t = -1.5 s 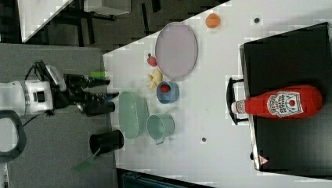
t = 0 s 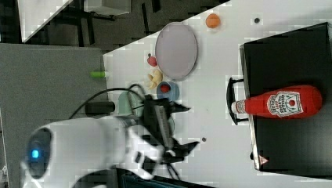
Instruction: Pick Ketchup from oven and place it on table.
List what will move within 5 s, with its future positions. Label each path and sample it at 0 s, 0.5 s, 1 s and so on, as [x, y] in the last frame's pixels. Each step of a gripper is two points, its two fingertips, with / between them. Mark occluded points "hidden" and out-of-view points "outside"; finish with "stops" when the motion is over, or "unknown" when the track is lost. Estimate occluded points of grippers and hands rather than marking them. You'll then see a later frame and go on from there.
red ketchup bottle: [280, 103] [280, 103] [281, 105] [282, 108] [276, 106] [265, 103] [162, 95] [160, 99] [158, 103] [173, 109] [197, 114]
black robot gripper: [190, 109]/[200, 142] [248, 96]/[254, 135] [272, 92]/[275, 129] [283, 91]/[283, 124] [278, 88]/[278, 121] [267, 85]/[268, 118] [163, 77]/[172, 109] [160, 86]/[170, 110] [157, 94]/[168, 111] [171, 102]/[182, 115] [190, 103]/[201, 118]

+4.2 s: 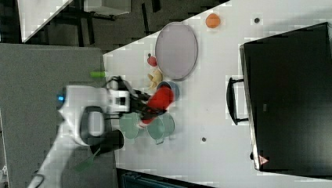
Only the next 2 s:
red ketchup bottle: [157, 105] [188, 112] [197, 115] stops
black robot gripper: [156, 98]/[167, 111] [186, 105]/[197, 119] [181, 96]/[191, 112] [143, 92]/[154, 110] [79, 101]/[94, 124]

